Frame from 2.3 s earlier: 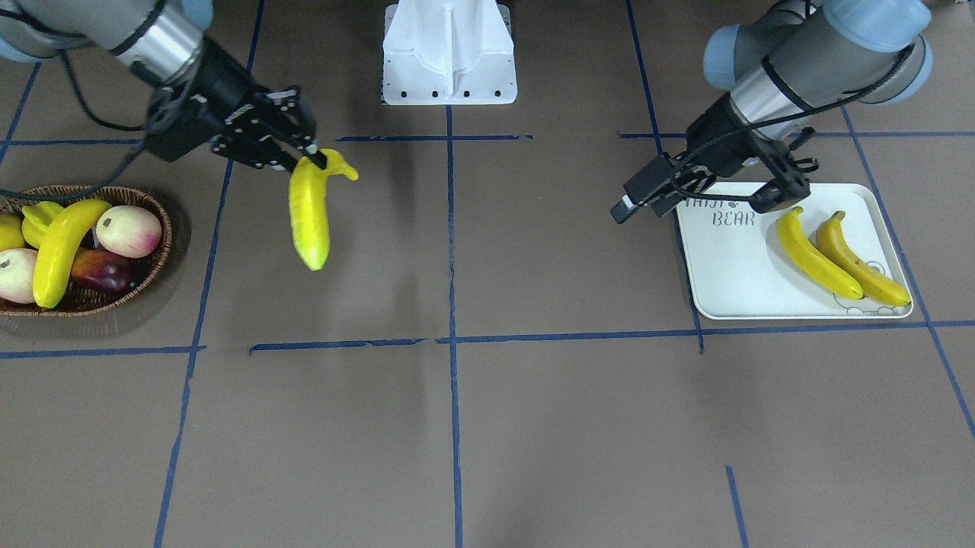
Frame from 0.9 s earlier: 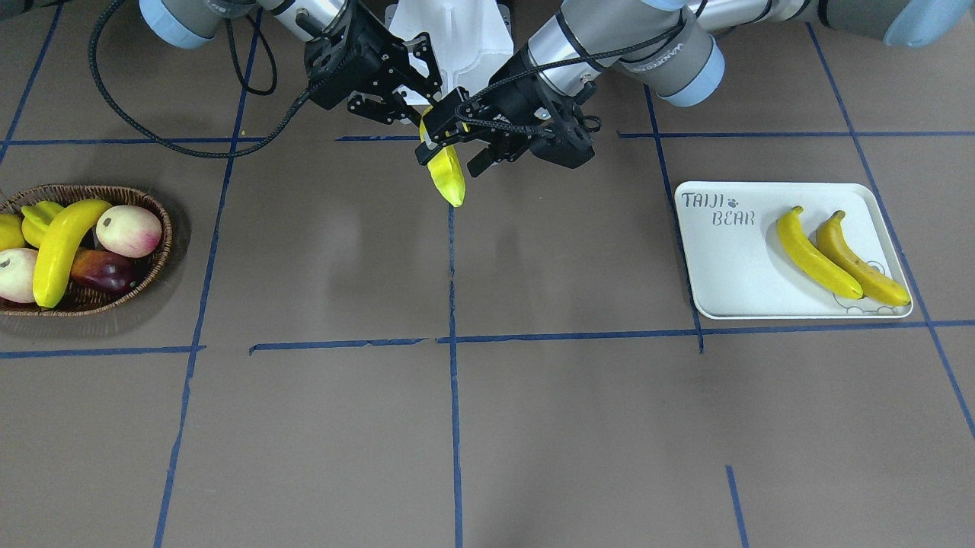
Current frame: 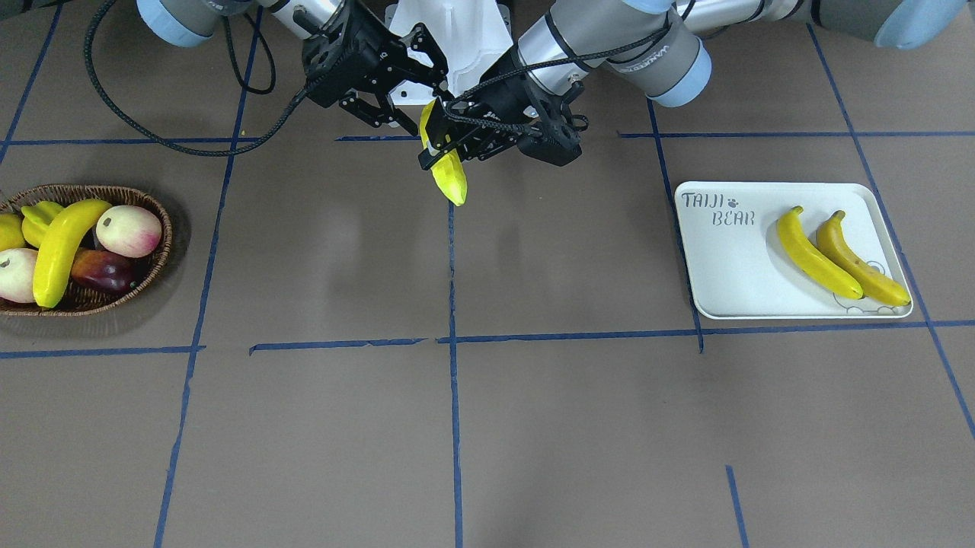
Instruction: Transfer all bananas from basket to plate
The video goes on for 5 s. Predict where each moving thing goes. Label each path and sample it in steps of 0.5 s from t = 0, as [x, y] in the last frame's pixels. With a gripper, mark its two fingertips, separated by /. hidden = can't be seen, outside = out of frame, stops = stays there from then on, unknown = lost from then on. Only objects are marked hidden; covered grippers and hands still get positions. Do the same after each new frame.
light yellow banana: [443, 158] [557, 198] [670, 238] [728, 253] [764, 258] [774, 259] stops
robot's left gripper: [438, 169]/[421, 165] [489, 203]/[472, 201] [655, 260]/[639, 263] [762, 263]/[746, 267] [792, 259]/[760, 270] [781, 244]/[735, 256] [744, 238]/[699, 252] [716, 228]/[671, 243] [701, 226]/[655, 241] [692, 226]/[646, 241] [690, 226]/[644, 240]
robot's right gripper: [452, 105]/[421, 129] [428, 68]/[378, 107] [354, 83]/[295, 109] [317, 111]/[253, 130] [296, 124]/[231, 141] [191, 152]/[120, 168] [97, 153]/[27, 162] [74, 192]/[20, 192] [78, 216]/[26, 212] [91, 215]/[41, 211] [92, 218]/[51, 214]

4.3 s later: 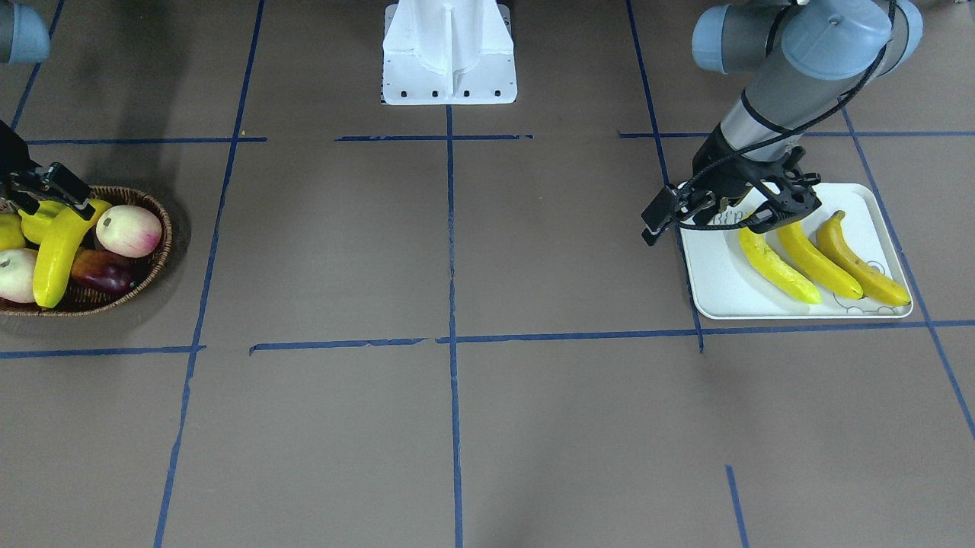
deep yellow banana: [61, 248] [60, 249] [60, 249] [56, 248] [35, 235] [15, 223] [120, 216] [314, 213] [416, 201] [450, 185] [456, 179]
robot's left gripper: [694, 226]/[648, 241] [691, 226]/[645, 240] [690, 226]/[644, 240] [690, 225]/[643, 240] [691, 224]/[645, 238] [690, 224]/[644, 238] [682, 224]/[636, 237] [640, 215]/[594, 222] [574, 189]/[535, 189] [499, 185]/[459, 184] [472, 204]/[430, 206]
robot's right gripper: [91, 216]/[39, 211] [91, 216]/[43, 212] [93, 218]/[53, 214] [83, 220]/[62, 217] [28, 198]/[7, 197] outside [163, 193]/[135, 202] [348, 182]/[327, 195] [432, 156]/[413, 169] [455, 145]/[436, 158] [458, 139]/[440, 153]

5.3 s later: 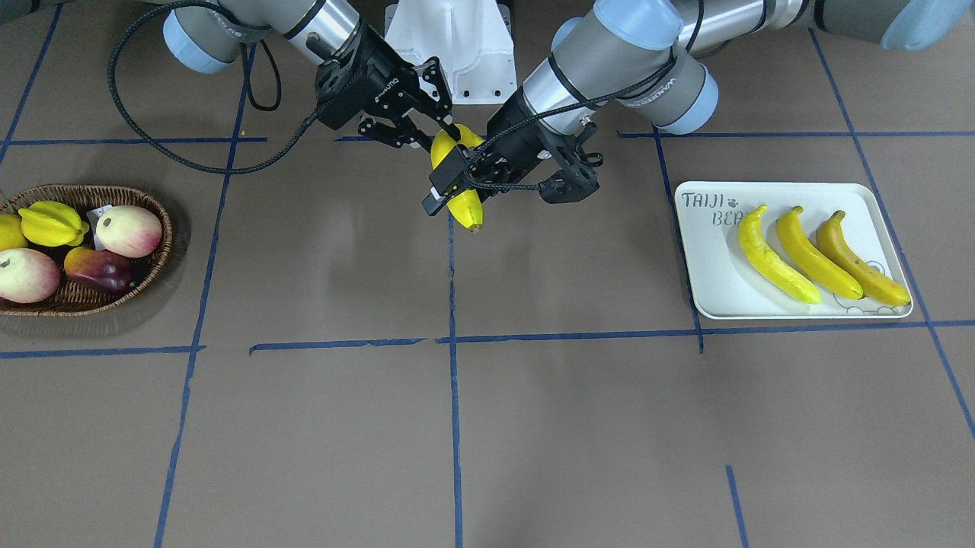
deep yellow banana: [459, 177] [501, 195] [543, 212] [585, 230] [663, 241] [746, 250] [749, 256] [740, 261] stops
robot's left gripper: [466, 207]/[426, 209] [451, 212]/[434, 214] [458, 217]/[441, 219] [569, 262]/[553, 266] [720, 283]/[705, 289] [766, 282]/[750, 289] [758, 280]/[741, 288] [759, 268]/[720, 284] [778, 260]/[734, 272] [913, 250]/[862, 252] outside
robot's right gripper: [458, 137]/[440, 151] [458, 137]/[439, 151] [463, 117]/[416, 153] [399, 132]/[345, 161] [319, 160]/[255, 181] [300, 157]/[235, 178] [291, 160]/[226, 180] [268, 166]/[202, 183] [154, 184]/[78, 200] outside outside

